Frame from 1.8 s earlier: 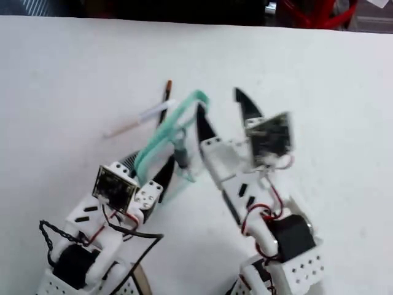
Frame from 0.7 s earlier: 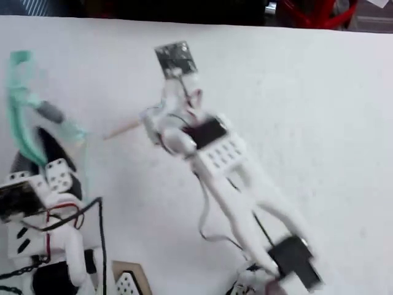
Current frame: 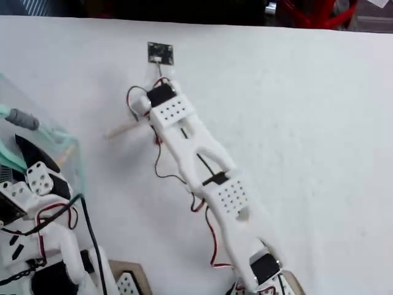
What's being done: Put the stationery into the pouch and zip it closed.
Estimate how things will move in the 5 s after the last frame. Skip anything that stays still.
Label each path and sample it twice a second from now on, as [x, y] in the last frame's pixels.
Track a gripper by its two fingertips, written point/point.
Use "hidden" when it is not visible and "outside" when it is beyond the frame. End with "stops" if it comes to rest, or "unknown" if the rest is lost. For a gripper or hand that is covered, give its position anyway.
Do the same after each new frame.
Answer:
clear pouch with teal zipper: [37, 144] [37, 144] [37, 144] [38, 141] [53, 135] [76, 129] [98, 122] [132, 114] [180, 100] [224, 95] [207, 120]
black and orange pen: [164, 112] [164, 112] [163, 112] [162, 112] [175, 103] [198, 88] [221, 72] [254, 86] [274, 107] [269, 110] [268, 110]
white and pink pen: [139, 119] [139, 119] [139, 119] [137, 116] [133, 113] [128, 111] [124, 110] stops
left gripper: [6, 143]/[15, 134] [6, 143]/[15, 134] [6, 143]/[15, 134] [10, 141]/[19, 133] [28, 136]/[36, 129] [54, 130]/[62, 124] [79, 124]/[88, 118] [118, 117]/[126, 113] [169, 101]/[177, 101] [213, 91]/[219, 93] [195, 120]/[211, 131]
right gripper: [152, 117]/[173, 114] [149, 108]/[173, 103] [152, 112]/[173, 109] [157, 115]/[168, 113] [173, 106]/[179, 106] [196, 91]/[202, 91] [219, 76]/[225, 76] [251, 88]/[257, 90] [271, 110]/[276, 112] [264, 115]/[270, 117] [264, 116]/[270, 117]

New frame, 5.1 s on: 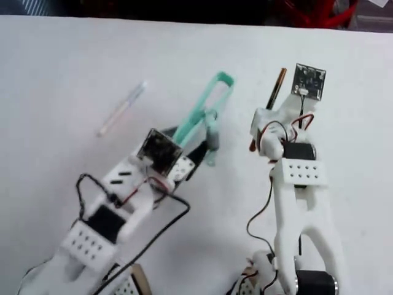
clear pouch with teal zipper: [201, 125] [197, 130] [197, 130] [197, 130] [194, 130] [191, 130] [189, 130] stops
black and orange pen: [268, 110] [276, 88] [241, 39] [224, 47] [212, 59] [200, 72] [191, 82] hidden hidden hidden hidden
left gripper: [189, 127]/[208, 140] [182, 128]/[202, 141] [181, 129]/[202, 141] [180, 129]/[201, 142] [177, 127]/[197, 140] [174, 125]/[194, 139] [172, 124]/[191, 138] [172, 124]/[193, 137] stops
right gripper: [264, 116]/[270, 117] [270, 89]/[279, 92] [235, 45]/[247, 42] [219, 47]/[229, 44] [208, 61]/[217, 59] [196, 76]/[205, 73] [190, 86]/[198, 83] [205, 74]/[212, 73] [220, 63]/[225, 63] [215, 71]/[221, 70] [213, 76]/[219, 75]

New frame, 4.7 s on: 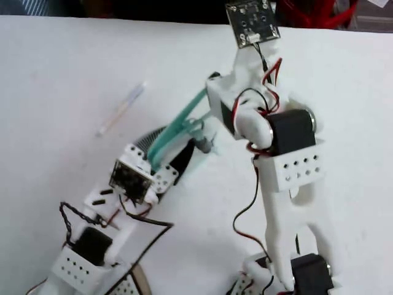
left gripper: [171, 125]/[195, 138] [170, 125]/[195, 137] [169, 125]/[194, 136] [162, 122]/[188, 132] [136, 104]/[161, 115] [111, 86]/[133, 98] [113, 95]/[133, 105] [115, 103]/[133, 112] [120, 108]/[125, 111] [109, 87]/[114, 89] [86, 28]/[94, 29]
right gripper: [212, 74]/[219, 73] [213, 77]/[219, 76] [214, 80]/[219, 79] [215, 83]/[221, 82] [220, 85]/[226, 83] [225, 87]/[231, 85] stops

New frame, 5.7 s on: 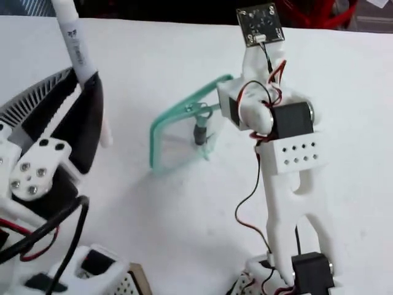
clear pouch with teal zipper: [188, 128] [188, 128] [188, 128] [190, 128] [191, 128] [190, 128] [191, 130] [189, 136] [187, 139] [185, 134] [181, 128]
white and pink pen: [84, 69] [155, 63] [198, 67] [200, 81] [202, 85] hidden hidden hidden hidden hidden hidden
left gripper: [75, 66]/[98, 71] [146, 53]/[164, 58] [190, 54]/[205, 59] [193, 71]/[206, 75] [192, 82]/[213, 88] [158, 94]/[192, 101] [126, 114]/[161, 118] [116, 121]/[150, 124] [108, 133]/[142, 136] [129, 150]/[162, 159] [147, 148]/[184, 165]
right gripper: [225, 87]/[231, 85] [225, 87]/[231, 85] [226, 86]/[232, 84] [229, 85]/[234, 84] [229, 85]/[235, 84] [228, 85]/[234, 83] [220, 85]/[226, 83] [206, 97]/[212, 94] [203, 103]/[209, 100] [194, 94]/[200, 91] [188, 80]/[194, 77]

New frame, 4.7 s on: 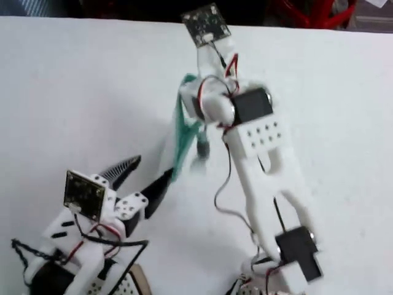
clear pouch with teal zipper: [184, 131] [178, 125] [175, 123] [173, 119] [166, 117] stops
left gripper: [141, 155]/[174, 167] [151, 144]/[190, 163] [158, 132]/[172, 135] [158, 131]/[170, 133] [142, 125]/[154, 126] stops
right gripper: [187, 87]/[193, 85] [189, 75]/[195, 73] [187, 76]/[193, 73] [185, 76]/[193, 73] [175, 79]/[200, 74] [162, 88]/[181, 84] [148, 98]/[161, 95] [152, 93]/[158, 91] [165, 77]/[171, 75] [177, 64]/[185, 60] [163, 78]/[169, 76]

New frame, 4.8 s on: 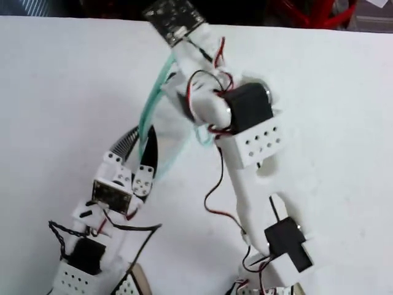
clear pouch with teal zipper: [166, 115] [166, 116] [173, 120] [181, 124] [188, 127] [188, 125] [189, 126] [183, 124] [185, 119] [187, 112] [206, 106]
left gripper: [141, 124]/[152, 125] [142, 125]/[154, 125] [146, 126]/[160, 131] [151, 127]/[168, 139] [156, 129]/[175, 145] [161, 136]/[176, 146] [165, 140]/[176, 147] [165, 140]/[177, 147] [165, 141]/[176, 146] [160, 135]/[187, 146] [127, 131]/[165, 137]
right gripper: [169, 75]/[175, 73] [154, 84]/[160, 81] [163, 98]/[168, 95] [177, 115]/[182, 111] [186, 130]/[191, 125] [174, 140]/[180, 136] [167, 145]/[173, 142] [172, 139]/[178, 136] [169, 130]/[175, 127] [195, 108]/[201, 104] [212, 101]/[216, 95]

